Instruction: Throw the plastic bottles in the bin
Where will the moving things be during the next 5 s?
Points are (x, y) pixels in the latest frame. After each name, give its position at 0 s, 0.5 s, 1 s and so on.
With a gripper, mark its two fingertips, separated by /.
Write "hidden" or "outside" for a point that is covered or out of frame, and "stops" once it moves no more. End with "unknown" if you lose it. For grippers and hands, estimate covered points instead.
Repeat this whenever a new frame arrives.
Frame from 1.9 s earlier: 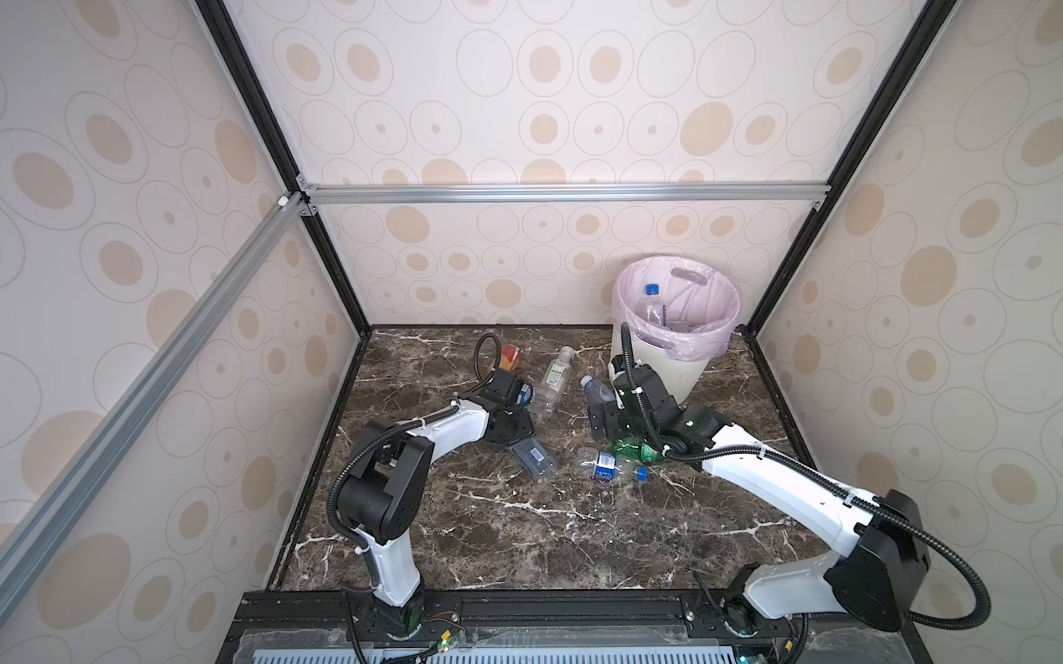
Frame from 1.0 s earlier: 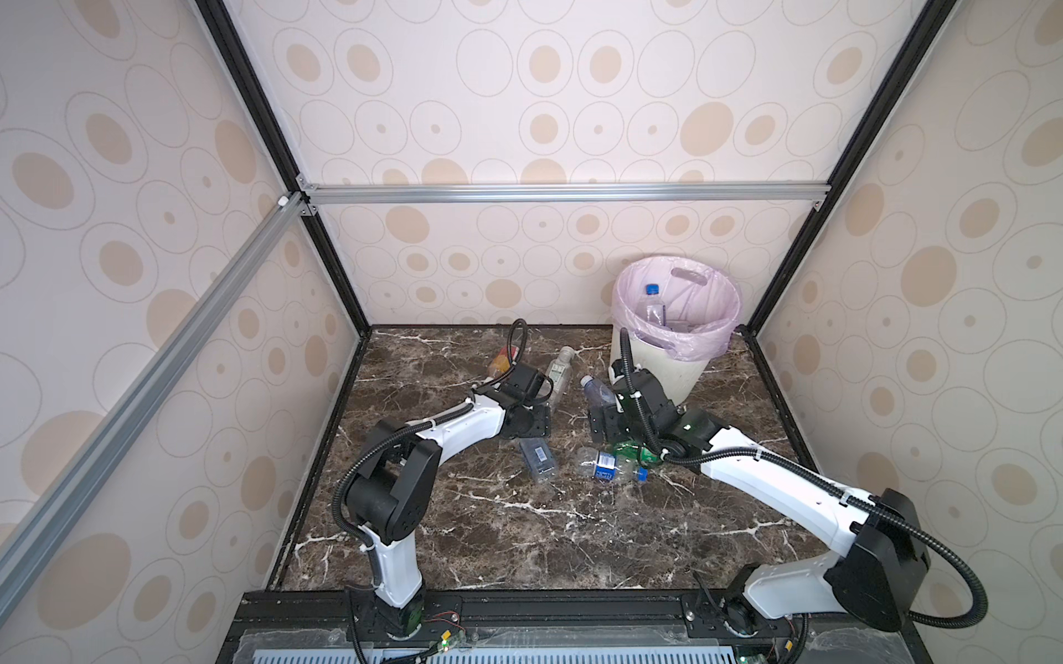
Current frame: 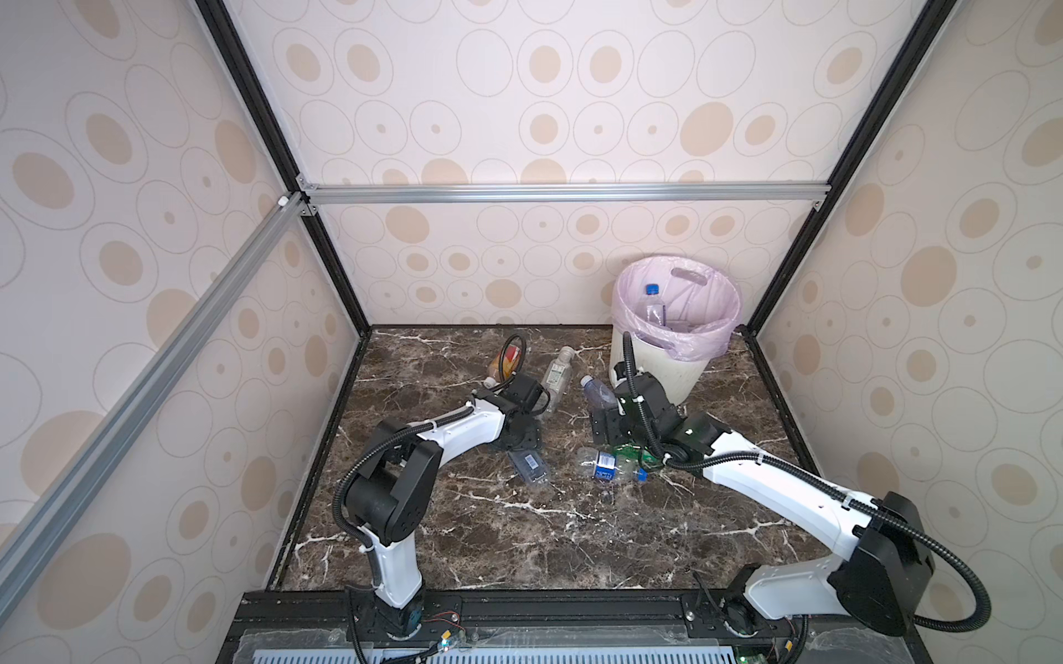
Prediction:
clear soda water bottle with blue cap: (527, 461) (527, 470) (528, 460) (533, 451) (544, 424) (553, 400) (558, 390) (560, 388) (570, 383) (610, 310) (708, 217)
left gripper: (510, 450)/(536, 445) (513, 456)/(536, 453) (517, 445)/(540, 443) (522, 436)/(543, 431) (534, 410)/(551, 398) (543, 390)/(556, 375) (546, 382)/(560, 365) (546, 382)/(563, 362) (541, 372)/(556, 349) (550, 347)/(566, 322) (608, 349)/(626, 320)
right gripper: (596, 440)/(616, 443) (598, 445)/(618, 447) (598, 445)/(618, 447) (592, 441)/(611, 444) (579, 428)/(595, 438) (561, 411)/(574, 433) (548, 410)/(565, 433) (546, 408)/(565, 428) (556, 407)/(575, 425) (601, 342)/(616, 360) (683, 266)/(701, 292)

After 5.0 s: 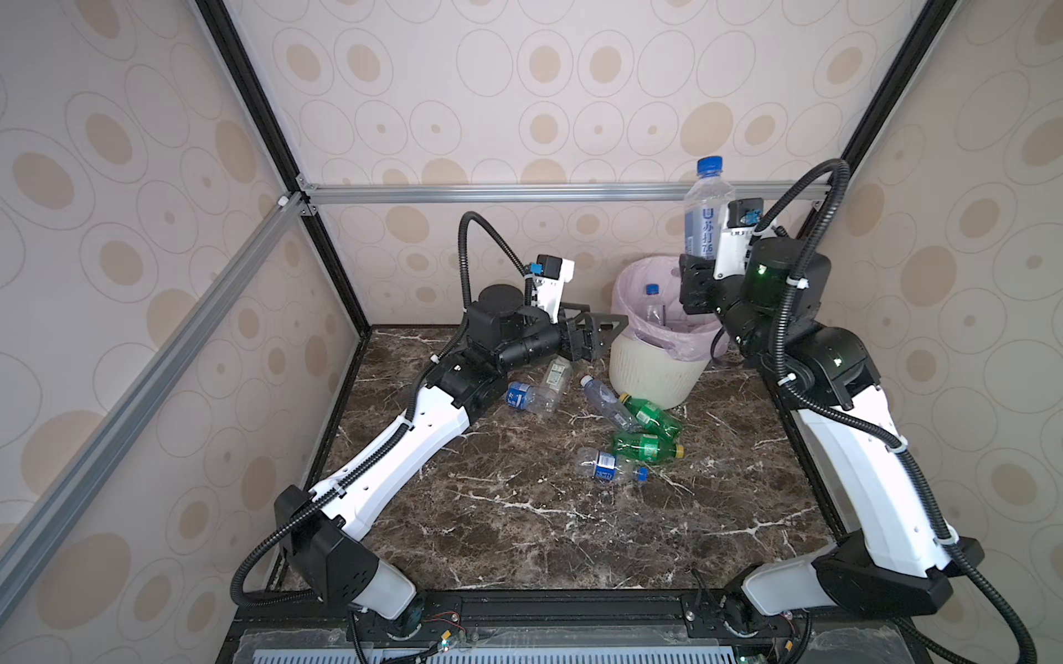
clear soda water bottle with blue cap: (708, 217) (678, 312) hidden hidden hidden hidden hidden hidden hidden hidden hidden
left gripper: (608, 349)/(626, 320) (611, 342)/(628, 314) (589, 341)/(605, 311) (543, 338)/(560, 322) (503, 343)/(525, 342) (501, 353)/(525, 353) (497, 363)/(520, 362) (494, 373)/(516, 370) (492, 375)/(513, 371) (492, 367)/(512, 361) (505, 379)/(523, 369)
right gripper: (683, 266)/(701, 292) (668, 287)/(679, 305) (680, 274)/(678, 301) (640, 295)/(640, 324) (586, 336)/(593, 362) (558, 369)/(568, 392) (554, 373)/(564, 397) (552, 376)/(562, 401) (552, 378)/(562, 404) (555, 378)/(563, 405) (565, 364)/(568, 389)

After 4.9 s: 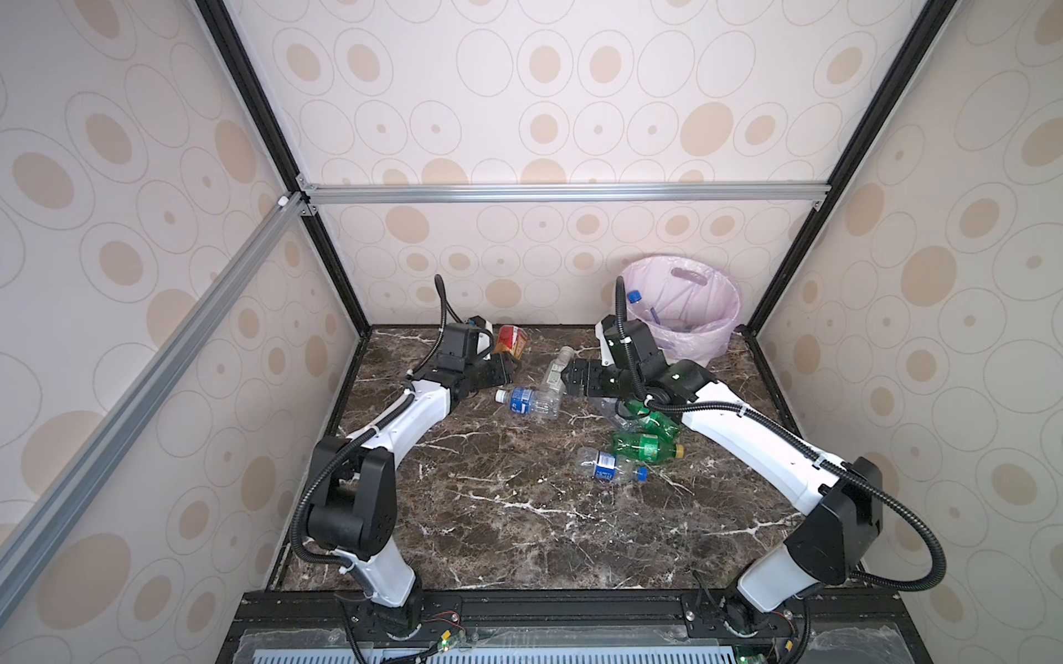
red and orange tea bottle: (508, 352) (540, 366) (555, 377) (557, 382) (565, 386) (573, 390) (596, 387) (648, 336) (724, 267) (711, 266) hidden
left gripper: (498, 375)/(517, 365) (532, 394)/(547, 382) (547, 407)/(560, 392) (549, 410)/(561, 395) (554, 414)/(568, 395) (560, 417)/(575, 395) (565, 419)/(580, 397) (601, 401)/(622, 377) (640, 377)/(664, 349) (634, 383)/(659, 353) (623, 400)/(646, 372)
right gripper: (563, 367)/(568, 392) (571, 354)/(568, 379) (572, 350)/(564, 374) (567, 352)/(559, 376) (573, 356)/(565, 380) (578, 360)/(571, 383) (602, 358)/(595, 382) (654, 307)/(646, 336) (724, 241)/(723, 279) (711, 225)/(701, 255) (711, 237)/(698, 271)

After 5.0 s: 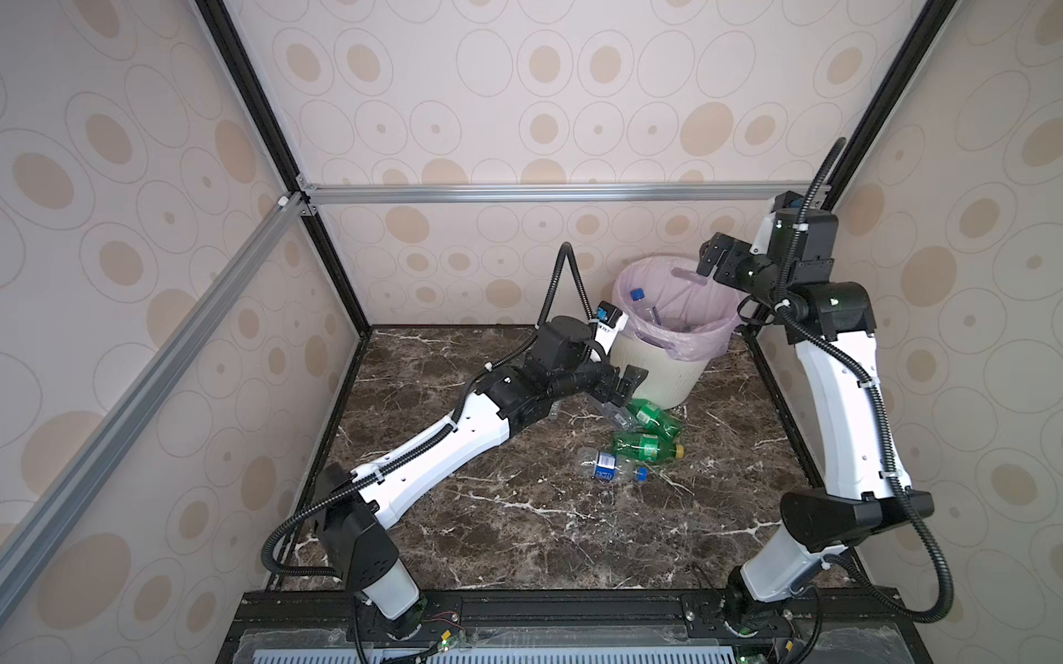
blue-label bottle with white cap: hidden hidden (530, 402) (530, 402) (530, 402) (530, 402) (531, 402) (533, 407) (535, 407) (536, 408) (546, 420)
left gripper: (623, 400)/(646, 372) (609, 398)/(629, 369) (572, 384)/(589, 359) (536, 387)/(555, 362) (509, 406)/(537, 378) (498, 420)/(530, 388) (501, 420)/(528, 390) (510, 417)/(527, 392) (515, 413)/(530, 390) (517, 415)/(531, 392) (525, 422)/(538, 402)
right gripper: (711, 237)/(698, 271) (691, 261)/(682, 293) (646, 295)/(647, 326) (607, 342)/(613, 370) (583, 393)/(589, 418) (562, 417)/(574, 443) (557, 421)/(569, 448) stops

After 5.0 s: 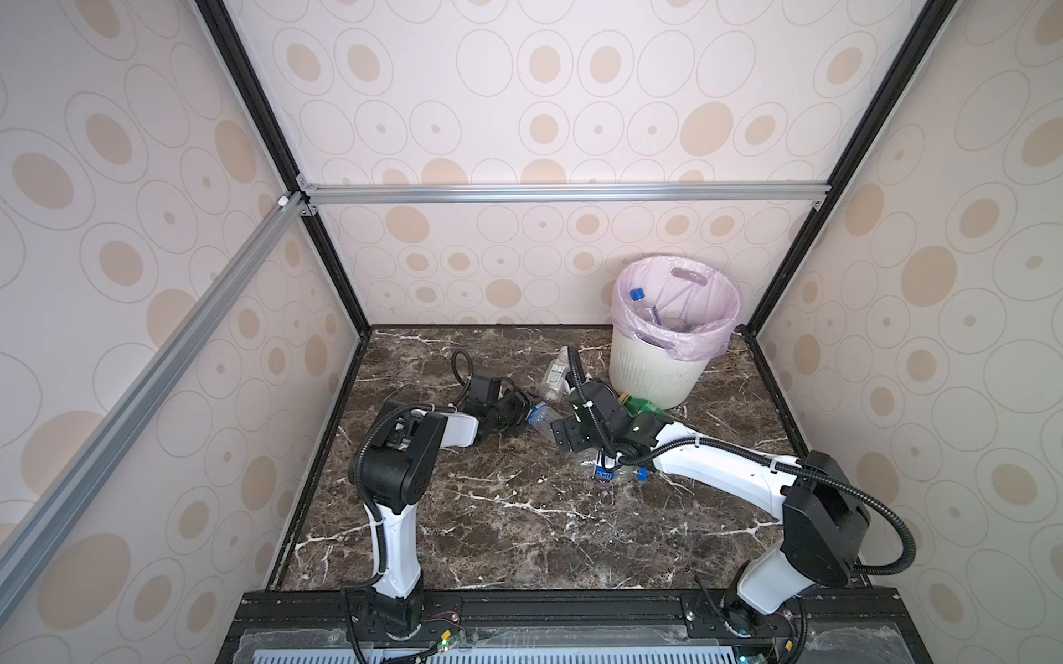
blue-label bottle with white cap: (546, 420) (553, 408) (561, 395) (564, 390) (565, 388) (578, 382) (625, 342) (704, 257) (734, 208) (684, 293) (673, 315)
left gripper: (525, 422)/(538, 402) (531, 405)/(550, 387) (543, 397)/(558, 376) (545, 393)/(562, 371) (545, 395)/(568, 369) (545, 390)/(568, 364) (553, 372)/(575, 350) (603, 363)/(629, 335) (632, 349)/(658, 317) (606, 341)/(627, 315) (584, 343)/(605, 323)
right gripper: (551, 425)/(566, 450) (556, 415)/(568, 442) (556, 409)/(571, 435) (558, 408)/(574, 432) (558, 408)/(575, 430) (570, 405)/(586, 425) (613, 369)/(630, 387) (680, 294)/(698, 322) (708, 245)/(722, 277) (683, 266)/(682, 296) (672, 278)/(669, 307)

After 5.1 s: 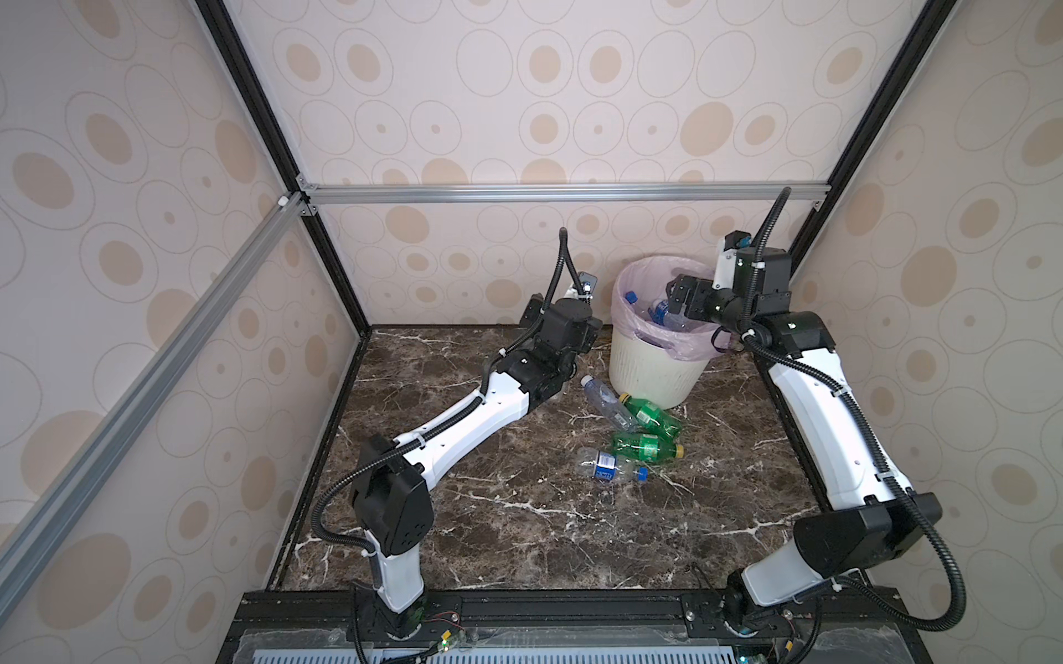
clear bottle with pale label: hidden hidden (558, 373) (558, 373) (558, 373) (558, 373) (558, 373) (555, 374) (552, 381) (552, 392) (556, 395)
left gripper: (580, 344)/(601, 325) (554, 351)/(575, 342) (539, 359)/(562, 356) (543, 368)/(567, 367) (546, 378)/(573, 378) (543, 389)/(568, 388) (541, 396)/(564, 394) (540, 401)/(561, 399) (537, 413)/(557, 407) (540, 430)/(558, 419) (548, 437)/(565, 423)
right gripper: (671, 279)/(668, 309) (635, 321)/(637, 350) (609, 358)/(615, 385) (601, 385)/(607, 410) (592, 412)/(598, 435) (590, 412)/(597, 436) (590, 412)/(596, 435) (590, 410)/(596, 434) (588, 400)/(593, 425) (577, 385)/(581, 409) (558, 385)/(571, 407)

